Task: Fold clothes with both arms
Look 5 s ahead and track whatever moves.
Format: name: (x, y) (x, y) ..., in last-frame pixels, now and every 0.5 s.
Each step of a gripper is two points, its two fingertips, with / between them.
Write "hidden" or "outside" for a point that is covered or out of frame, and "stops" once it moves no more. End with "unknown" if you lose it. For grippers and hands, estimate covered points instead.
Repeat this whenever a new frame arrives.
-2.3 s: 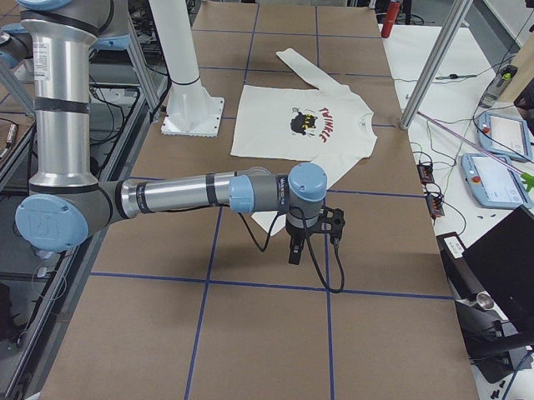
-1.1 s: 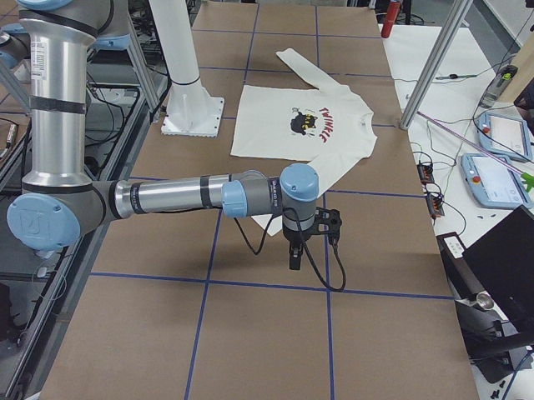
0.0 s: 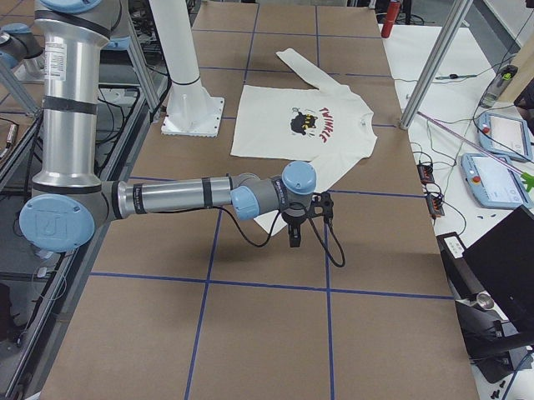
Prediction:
robot's right gripper: (291, 213)/(293, 237) (289, 210)/(285, 232) (283, 217)/(277, 238) (278, 220)/(272, 240) (275, 222)/(269, 241) (273, 227)/(270, 238) (272, 222)/(272, 222) (286, 186)/(286, 186) (314, 118)/(314, 119) (320, 80)/(320, 80) (311, 78)/(311, 78)

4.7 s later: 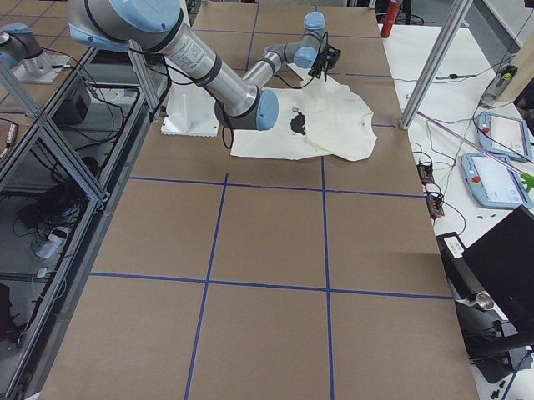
robot's left gripper: outside outside outside (303, 4)/(299, 6) (299, 20)/(297, 26) (293, 32)/(292, 38) (290, 41)/(288, 46) (288, 47)/(287, 51) (289, 51)/(288, 54) (289, 52)/(289, 52) (292, 54)/(292, 54)
robot's right gripper: (318, 78)/(318, 78) (307, 79)/(307, 79) (304, 79)/(303, 81) (318, 69)/(310, 83) (331, 100)/(321, 115) (328, 129)/(320, 148) (327, 134)/(318, 154) stops

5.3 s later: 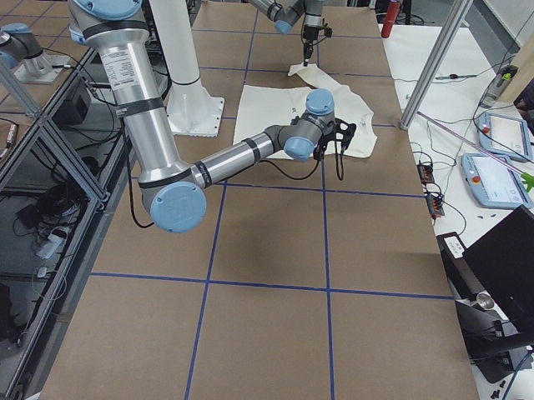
robot's left gripper: (304, 66)/(304, 67) (317, 88)/(317, 88) (310, 123)/(310, 123) (308, 138)/(308, 138) (304, 148)/(304, 148) (319, 132)/(320, 134) (327, 107)/(327, 109) (314, 90)/(314, 92) stops
robot's right gripper: (330, 137)/(321, 157) (318, 161)/(311, 182) (317, 163)/(309, 184) (317, 164)/(310, 185) (318, 164)/(310, 186) (314, 159)/(307, 180) (288, 138)/(278, 156) (255, 136)/(245, 153) (241, 141)/(232, 154) (239, 145)/(231, 156) (237, 152)/(234, 156)

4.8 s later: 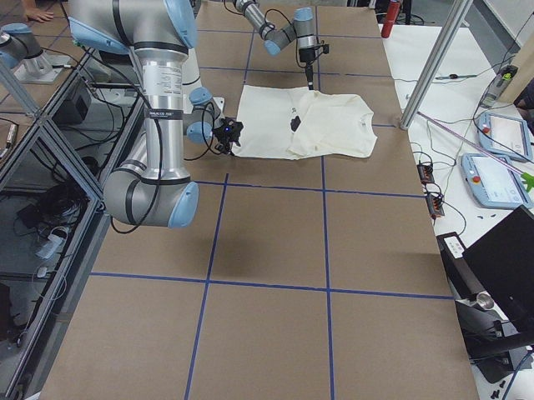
robot's left gripper: (311, 89)/(311, 90) (309, 87)/(310, 88) (283, 80)/(284, 83) (255, 84)/(257, 89) (246, 84)/(248, 90) (245, 85)/(247, 89) (244, 87)/(245, 88) (240, 79)/(240, 79) (236, 70)/(236, 70) (274, 77)/(274, 77) (314, 82)/(314, 82)
robot's right gripper: (239, 148)/(233, 156) (236, 153)/(235, 153) (237, 144)/(237, 144) (236, 143)/(236, 144) (237, 143)/(236, 144) (237, 142)/(237, 143) (237, 142)/(237, 142) (231, 141)/(231, 142) (224, 135)/(224, 135) (272, 129)/(272, 129) (310, 145)/(310, 145)

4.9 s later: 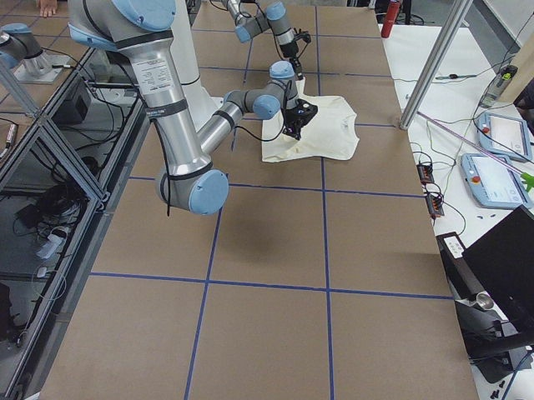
cream long-sleeve printed shirt: (310, 127) (315, 126) (321, 124) (326, 123) stops
robot's left gripper: (309, 81)/(309, 81) (330, 87)/(330, 87) (332, 91)/(332, 91) (334, 89)/(334, 89) (335, 82)/(335, 82) (333, 80)/(333, 80) (330, 80)/(330, 80) (329, 80)/(330, 81) (330, 75)/(331, 77) stops
robot's right gripper: (306, 143)/(305, 143) (331, 158)/(331, 158) (343, 158)/(343, 158) (351, 151)/(350, 151) (355, 148)/(355, 149) (358, 152)/(358, 153) (365, 146)/(361, 152) (364, 139)/(355, 154) (334, 138)/(324, 154) (315, 143)/(304, 158) (310, 145)/(300, 160)

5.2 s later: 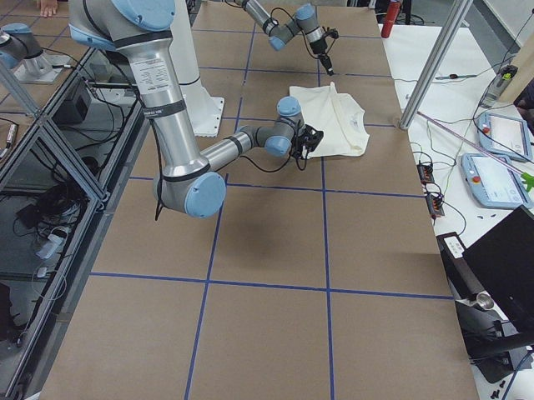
cream long-sleeve printed shirt: (327, 122) (326, 123) (309, 129) (281, 137) (257, 144) stops
robot's left gripper: (329, 74)/(331, 75) (329, 74)/(331, 76) (329, 75)/(331, 76) (326, 76)/(327, 77) (315, 79)/(317, 79) (288, 93)/(292, 93) (282, 99)/(285, 100) (278, 102)/(282, 103) (276, 103)/(280, 106) (276, 104)/(279, 106) (283, 102)/(284, 102)
robot's right gripper: (308, 148)/(301, 159) (304, 153)/(303, 154) (288, 149)/(287, 150) (228, 127)/(227, 128) (217, 119)/(213, 124) (246, 110)/(234, 126) (272, 117)/(257, 134) (284, 123)/(269, 140) (286, 124)/(272, 141) (289, 125)/(274, 141) (290, 127)/(275, 143)

